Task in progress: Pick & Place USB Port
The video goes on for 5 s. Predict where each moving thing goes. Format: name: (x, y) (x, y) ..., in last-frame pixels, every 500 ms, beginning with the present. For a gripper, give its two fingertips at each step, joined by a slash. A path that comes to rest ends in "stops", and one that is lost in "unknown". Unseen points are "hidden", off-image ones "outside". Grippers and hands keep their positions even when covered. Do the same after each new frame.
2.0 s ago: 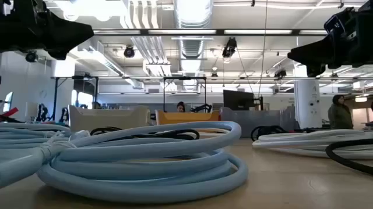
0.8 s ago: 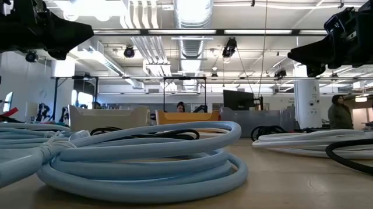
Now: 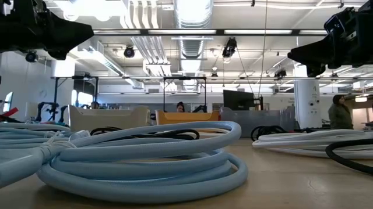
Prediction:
robot's left gripper: (93, 38)/(91, 34) (93, 38)/(91, 34) (93, 38)/(91, 34) (93, 38)/(91, 34) (93, 38)/(91, 34) (93, 38)/(91, 34) (93, 38)/(91, 34) (93, 39)/(92, 34) (94, 44)/(93, 38) (97, 31)/(97, 25) (93, 43)/(94, 37)
robot's right gripper: (291, 54)/(288, 56) (291, 54)/(288, 56) (290, 54)/(288, 56) (291, 54)/(288, 57) (290, 54)/(288, 56) (291, 54)/(288, 57) (290, 54)/(288, 56) (291, 53)/(288, 57) (290, 55)/(288, 58) (288, 37)/(284, 44) (280, 30)/(276, 40)

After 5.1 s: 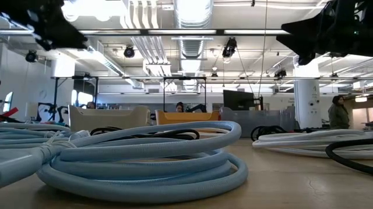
light blue coiled cable: (28, 137) (28, 137) (28, 137) (32, 135) (40, 133) (80, 104) (124, 70) (118, 95) (114, 109) (115, 110) (120, 108)
robot's left gripper: (86, 53)/(88, 47) (59, 101)/(57, 98) (52, 124)/(49, 124) (48, 134)/(43, 136) (48, 141)/(45, 142) (94, 101)/(94, 101) (117, 58)/(119, 60) (105, 82)/(107, 84) (103, 92)/(106, 99) (109, 83)/(115, 93) (114, 91)/(119, 100)
robot's right gripper: (279, 30)/(275, 39) (272, 34)/(268, 43) (254, 48)/(253, 56) (233, 79)/(234, 84) (222, 94)/(225, 98) (220, 88)/(222, 92) stops

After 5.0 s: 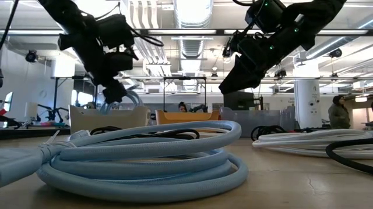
white coiled cable: (203, 137) (203, 137) (203, 137) (203, 137) (203, 137) (203, 137) (203, 137) (203, 137) (203, 137) (203, 134) (201, 109)
robot's left gripper: (114, 91)/(119, 100) (115, 96)/(119, 104) (105, 110)/(112, 116) (113, 93)/(119, 98) (106, 94)/(112, 100) (119, 88)/(125, 91) (144, 77)/(148, 77) (142, 89)/(145, 88) (142, 92)/(145, 91) stops
robot's right gripper: (220, 90)/(222, 93) (220, 90)/(222, 93) (220, 90)/(222, 93) (220, 90)/(222, 93) (220, 90)/(222, 93) (220, 90)/(222, 93) (220, 88)/(221, 93) (223, 90)/(221, 95) (206, 125)/(204, 128) (201, 144)/(201, 143) (203, 109)/(203, 109)

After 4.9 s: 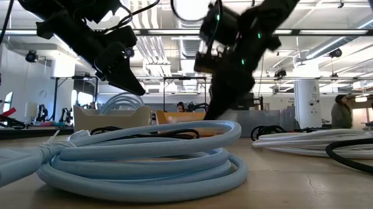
white coiled cable: (202, 121) (197, 63) (192, 79) (188, 90) (187, 100) (185, 109) (183, 113) (179, 113) stops
robot's left gripper: (141, 93)/(144, 92) (141, 93)/(144, 92) (141, 93)/(144, 92) (141, 93)/(144, 92) (141, 94)/(143, 93) (141, 94)/(143, 93) (141, 94)/(143, 93) (141, 93)/(144, 92) (141, 94)/(144, 92) (141, 94)/(144, 92) (151, 84)/(153, 78)
robot's right gripper: (205, 122)/(205, 122) (192, 65)/(193, 65) (178, 81)/(179, 81) (176, 96)/(177, 96) (172, 100)/(175, 100) (171, 101)/(177, 101) (178, 99)/(183, 98) (183, 111)/(183, 111) (172, 104)/(172, 104) (199, 76)/(199, 76) (249, 77)/(249, 77)

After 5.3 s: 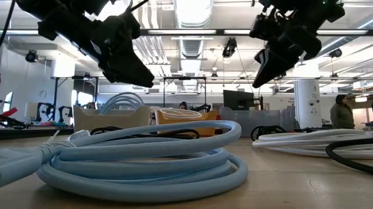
black coiled cable with red tie: (286, 134) (286, 134) (286, 134) (286, 134) (286, 134) (286, 134) (286, 134) (285, 134) (282, 134) (275, 128) (265, 115)
robot's right gripper: (255, 87)/(255, 87) (255, 85)/(255, 85) (258, 91)/(258, 91) (256, 89)/(256, 89) (257, 90)/(257, 90) (265, 91)/(260, 93) (285, 117)/(276, 118) (281, 129)/(272, 127) (275, 144)/(267, 141) (260, 138)/(259, 138) (235, 85)/(234, 85)

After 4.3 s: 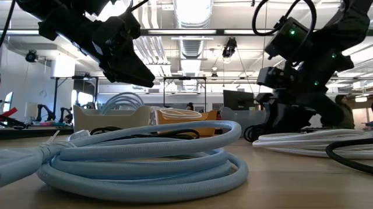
black coiled cable with red tie: (279, 134) (269, 121) (259, 108) (255, 104) (260, 114) (260, 120) stops
robot's left gripper: (152, 84)/(154, 78) (152, 84)/(154, 78) (152, 84)/(154, 78) (153, 84)/(154, 78) (153, 84)/(155, 78) (153, 84)/(155, 78) (153, 84)/(155, 78) (153, 84)/(155, 78) (153, 84)/(155, 78) (153, 84)/(155, 77) (154, 98)/(154, 88)
robot's right gripper: (265, 144)/(262, 142) (242, 108)/(242, 107) (230, 82)/(231, 81) (234, 109)/(234, 108) (236, 116)/(236, 115) (238, 115)/(238, 111) (239, 104)/(238, 100) (240, 82)/(240, 80) (249, 72)/(245, 73) (276, 80)/(267, 83) (277, 106)/(265, 105)

